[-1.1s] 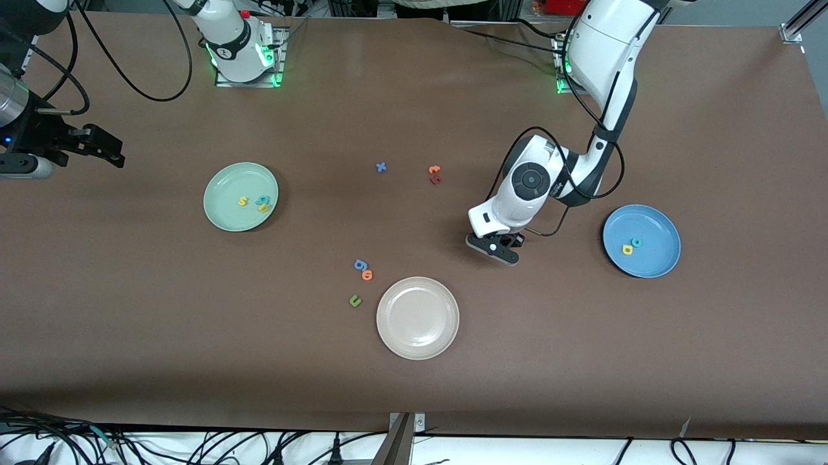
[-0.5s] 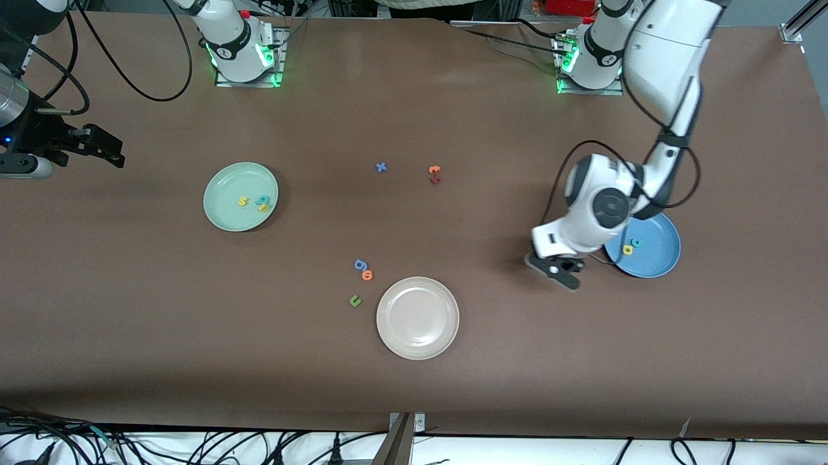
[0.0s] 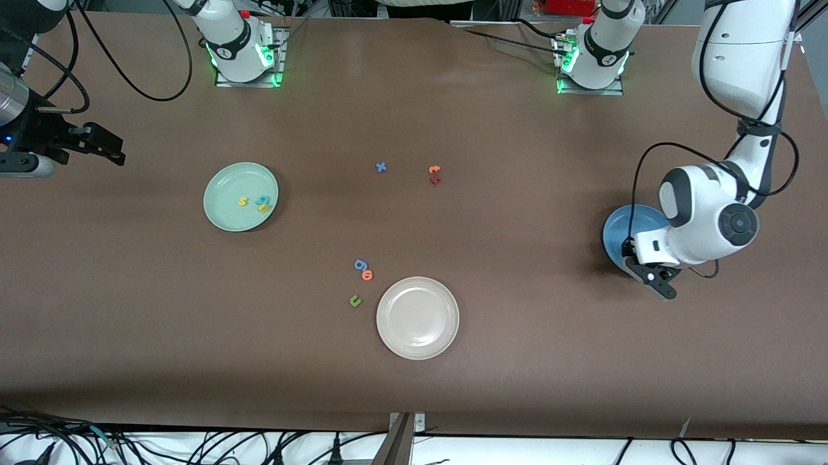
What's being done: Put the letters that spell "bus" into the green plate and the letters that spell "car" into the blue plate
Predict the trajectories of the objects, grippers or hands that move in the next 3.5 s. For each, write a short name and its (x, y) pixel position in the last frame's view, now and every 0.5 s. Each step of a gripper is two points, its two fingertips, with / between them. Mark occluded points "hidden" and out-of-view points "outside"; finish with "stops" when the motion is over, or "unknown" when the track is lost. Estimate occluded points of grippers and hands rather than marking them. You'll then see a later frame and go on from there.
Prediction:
robot's left gripper: (628, 264)/(633, 269) (638, 253)/(646, 258) (641, 248)/(666, 263) (700, 239)/(742, 261) (742, 212)/(791, 236) (764, 188)/(818, 198) (732, 169)/(781, 168) (730, 161)/(781, 157)

